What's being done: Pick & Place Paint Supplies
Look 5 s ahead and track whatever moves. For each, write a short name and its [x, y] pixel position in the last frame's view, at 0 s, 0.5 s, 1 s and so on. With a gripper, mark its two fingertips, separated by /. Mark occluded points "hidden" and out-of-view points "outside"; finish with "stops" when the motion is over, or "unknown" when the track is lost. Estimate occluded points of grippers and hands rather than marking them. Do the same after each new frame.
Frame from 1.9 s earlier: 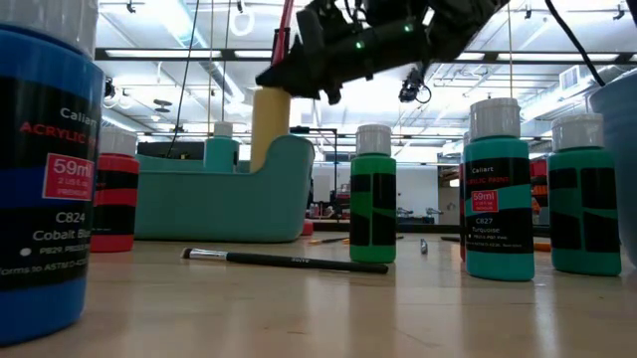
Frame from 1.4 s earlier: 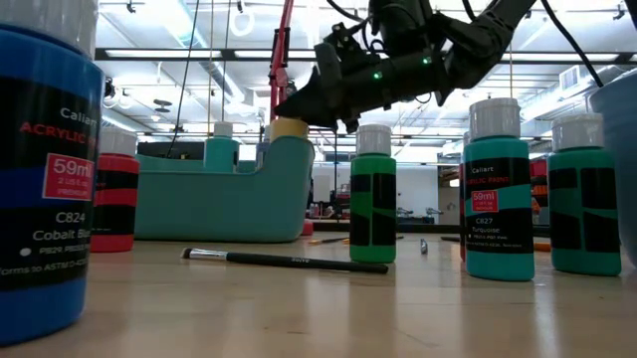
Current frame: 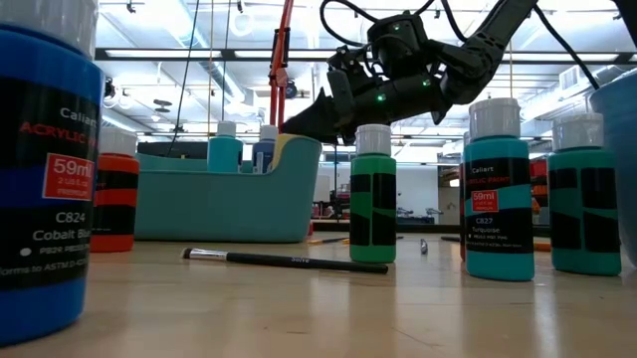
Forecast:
robot's left gripper: outside outside outside outside [206, 29]/outside [148, 117]/[139, 102] [132, 135]/[141, 123] [130, 144]/[139, 131] [114, 172]/[122, 167] stops
robot's right gripper: [283, 132]/[288, 138] [280, 122]/[288, 132] [287, 64]/[293, 80] [304, 21]/[302, 46] [314, 28]/[308, 56] [330, 30]/[319, 64] stops

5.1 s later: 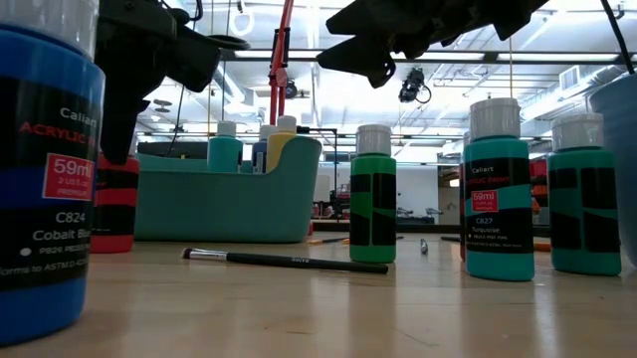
red paint bottle: [113, 190] [137, 159] [173, 108] [182, 117] [184, 160] [185, 194] hidden hidden [189, 202] stops
robot's left gripper: [116, 170]/[120, 166] [140, 145]/[144, 137] [171, 77]/[178, 74] [173, 107]/[178, 109] [171, 165]/[176, 165] [183, 172]/[188, 174] [183, 173]/[191, 175] [180, 147]/[188, 149] [122, 74]/[131, 59] outside outside

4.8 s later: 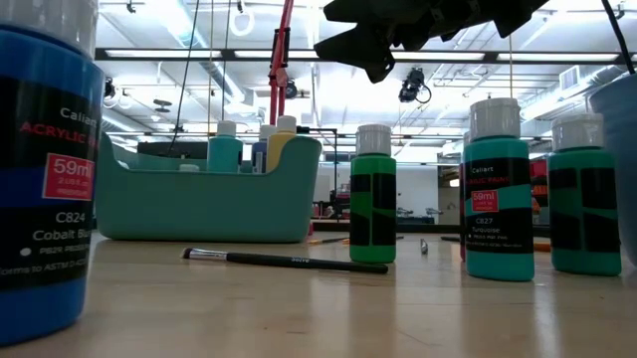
light blue paint bottle: hidden hidden hidden hidden hidden hidden hidden hidden [134, 106] [153, 143] [172, 181]
robot's left gripper: outside outside outside outside outside outside outside outside [147, 92]/[152, 87] [179, 139]/[184, 139] [167, 188]/[171, 191]
robot's right gripper: [329, 14]/[317, 51] [329, 14]/[317, 51] [327, 9]/[315, 46] [328, 10]/[315, 46] [328, 11]/[315, 47] [328, 11]/[315, 46] [328, 10]/[315, 47] [327, 8]/[314, 45] [327, 8]/[314, 45] [328, 11]/[316, 48] [325, 3]/[312, 38]

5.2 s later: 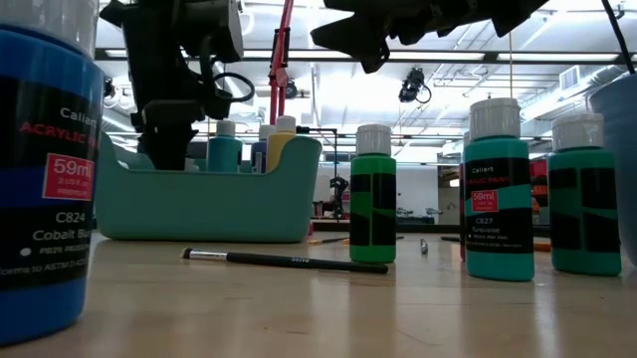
green paint bottle: [373, 195] [373, 195] [373, 195] [373, 195] [373, 195] [373, 195] [365, 189] [324, 142] [262, 87] [277, 163] [281, 170]
robot's left gripper: [170, 191]/[174, 195] [158, 193]/[162, 197] [166, 119]/[170, 123] [193, 49]/[191, 41] outside [245, 18]/outside [245, 23]/outside stops
robot's right gripper: outside/[313, 36] outside/[314, 36] [340, 1]/[319, 39] outside/[356, 29] [378, 43]/[369, 75] [370, 114]/[354, 134] [361, 146]/[352, 157] [316, 88]/[314, 100] [270, 51]/[275, 59] [274, 142]/[280, 146] [277, 146]/[284, 151]

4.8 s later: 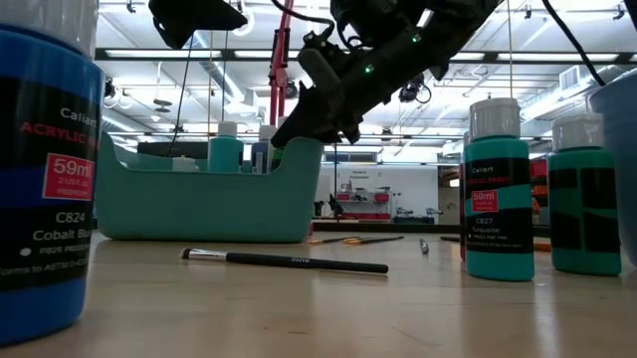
robot's left gripper: [246, 24]/outside [246, 24]/outside [246, 24]/outside [247, 23]/outside [247, 24]/outside [245, 23]/outside [224, 14]/outside outside outside [140, 10]/outside [146, 32]/outside
robot's right gripper: [277, 147]/[285, 152] [288, 146]/[295, 150] [285, 146]/[294, 151] [279, 160]/[288, 164] [268, 152]/[282, 161] [269, 141]/[283, 151] [285, 68]/[292, 87] outside outside stops

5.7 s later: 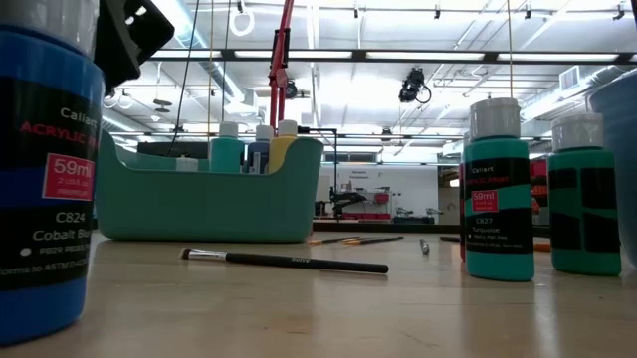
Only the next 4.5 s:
cobalt blue paint bottle: [42, 167] [119, 154] [197, 140] [218, 86] [236, 111] [255, 160] [253, 187] [249, 199] stops
robot's left gripper: [131, 81]/outside [170, 48]/outside [250, 98]/[242, 85] [243, 39]/[240, 30] [262, 79]/[263, 78] [272, 140]/[277, 139] [269, 161]/[272, 160] [276, 153]/[278, 153] [271, 57]/[273, 53] [264, 33]/[264, 27]
robot's right gripper: outside outside outside outside outside outside outside outside outside/[418, 3] outside/[427, 21]

